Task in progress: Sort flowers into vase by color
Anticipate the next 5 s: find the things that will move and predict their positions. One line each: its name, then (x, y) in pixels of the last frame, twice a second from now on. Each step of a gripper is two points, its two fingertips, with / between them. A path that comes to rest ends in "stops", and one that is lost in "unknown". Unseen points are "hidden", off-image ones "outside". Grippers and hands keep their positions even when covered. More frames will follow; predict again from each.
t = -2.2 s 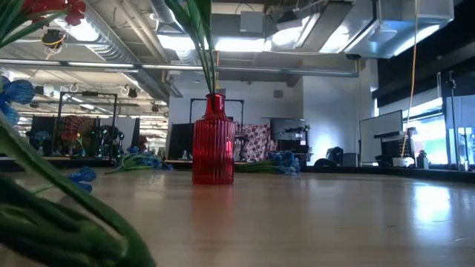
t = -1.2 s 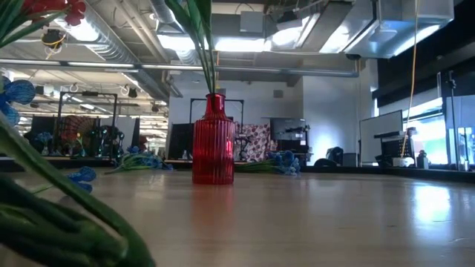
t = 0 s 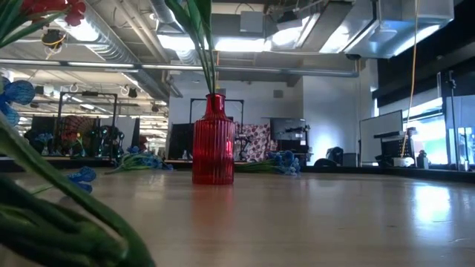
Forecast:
red flower bunch: (30, 16) (30, 16) (30, 16) (30, 16) (30, 16) (33, 18) (39, 22) (40, 26) (42, 30) (36, 26) (30, 23)

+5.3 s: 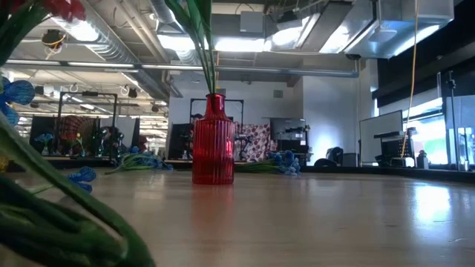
yellow glass vase: (3, 138) (8, 137) (13, 137) (15, 136) (11, 135) (6, 135) stops
red flower bunch: (27, 21) (30, 24) (33, 27) (35, 29) (34, 26) (32, 23) (31, 22) (31, 22) (31, 22) (31, 22) hidden
blue flower bunch: (53, 203) (53, 203) (53, 203) (53, 203) (53, 203) (53, 203) (53, 203) (53, 203) (53, 203) (53, 203) (56, 219)

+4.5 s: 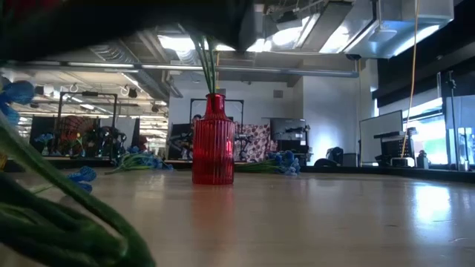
blue flower bunch: (53, 203) (56, 219) (74, 56) hidden hidden hidden hidden hidden hidden hidden hidden

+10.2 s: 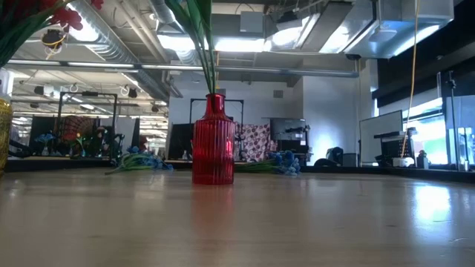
blue flower bunch: (270, 165) (270, 165) (270, 165) (270, 165) (270, 165) (268, 151) (264, 133) (261, 116) hidden hidden hidden
right gripper: outside outside outside outside (251, 126)/(269, 130) (252, 121)/(265, 123) (253, 114)/(262, 115) (254, 107)/(258, 108) outside outside outside

